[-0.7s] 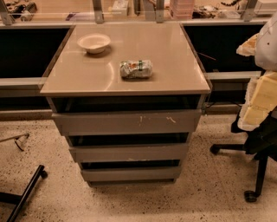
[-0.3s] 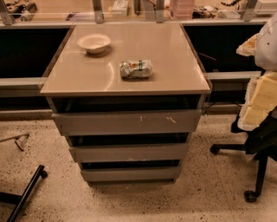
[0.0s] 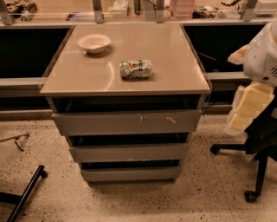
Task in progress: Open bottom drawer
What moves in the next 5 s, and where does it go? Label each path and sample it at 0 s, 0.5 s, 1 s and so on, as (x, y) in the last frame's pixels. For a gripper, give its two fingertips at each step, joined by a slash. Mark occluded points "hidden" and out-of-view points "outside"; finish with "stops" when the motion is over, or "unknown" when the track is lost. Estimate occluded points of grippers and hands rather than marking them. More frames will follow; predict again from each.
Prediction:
white gripper with yellow fingers: (228, 59)/(231, 132) (200, 102)/(196, 163) (187, 119)/(179, 175) (181, 124)/(172, 177) (174, 132)/(164, 183) (167, 142)/(157, 190) (159, 152)/(149, 198) (151, 161)/(141, 205) (148, 165)/(138, 207) (143, 168)/(134, 208) (135, 175)/(129, 210)

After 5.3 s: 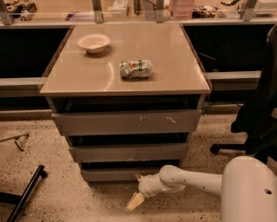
gray bottom drawer: (131, 172) (131, 172) (131, 172) (131, 172) (131, 172) (131, 173) (131, 175) (131, 177) (131, 184) (131, 185) (132, 186)
white gripper with yellow fingers: (136, 175)/(129, 209) (137, 172)/(128, 206) (139, 167)/(129, 199) (141, 162)/(129, 192) (140, 163)/(129, 192) (139, 164)/(128, 194) (139, 167)/(129, 198) (139, 170)/(129, 200) (143, 176)/(131, 208) (143, 177)/(131, 209) (144, 184)/(132, 216)

